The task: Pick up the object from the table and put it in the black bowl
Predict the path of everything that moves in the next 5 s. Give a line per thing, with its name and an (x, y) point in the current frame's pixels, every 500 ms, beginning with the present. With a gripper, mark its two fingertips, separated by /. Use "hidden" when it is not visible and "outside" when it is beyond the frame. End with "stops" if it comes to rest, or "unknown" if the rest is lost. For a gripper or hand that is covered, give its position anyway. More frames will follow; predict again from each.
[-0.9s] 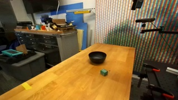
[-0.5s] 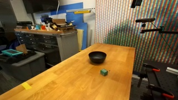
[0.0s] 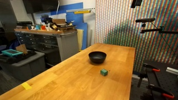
gripper: (133, 8)/(137, 6) (131, 11)/(135, 10) (125, 21)/(124, 22) (116, 34)/(114, 37) (112, 44)/(108, 48) (108, 51)/(103, 55) (108, 57)/(102, 60) (107, 61)/(101, 65) (107, 65)/(101, 70) (108, 68)/(102, 73) (108, 72)/(103, 75)

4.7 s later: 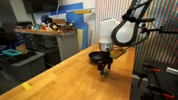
green cube: (104, 72) (103, 71) (103, 71) (101, 61) (99, 53) (99, 47) (97, 50) (95, 54) (95, 56) (96, 58) (96, 59)
gripper: (109, 69)/(102, 74) (107, 73)/(104, 75) (106, 71)/(103, 74) (103, 63)/(100, 65) (103, 52)/(99, 53) (101, 48)/(98, 49) (99, 51)/(96, 52) (97, 55)/(94, 56) (97, 57)/(94, 58) (97, 55)/(92, 57) (96, 52)/(89, 54)

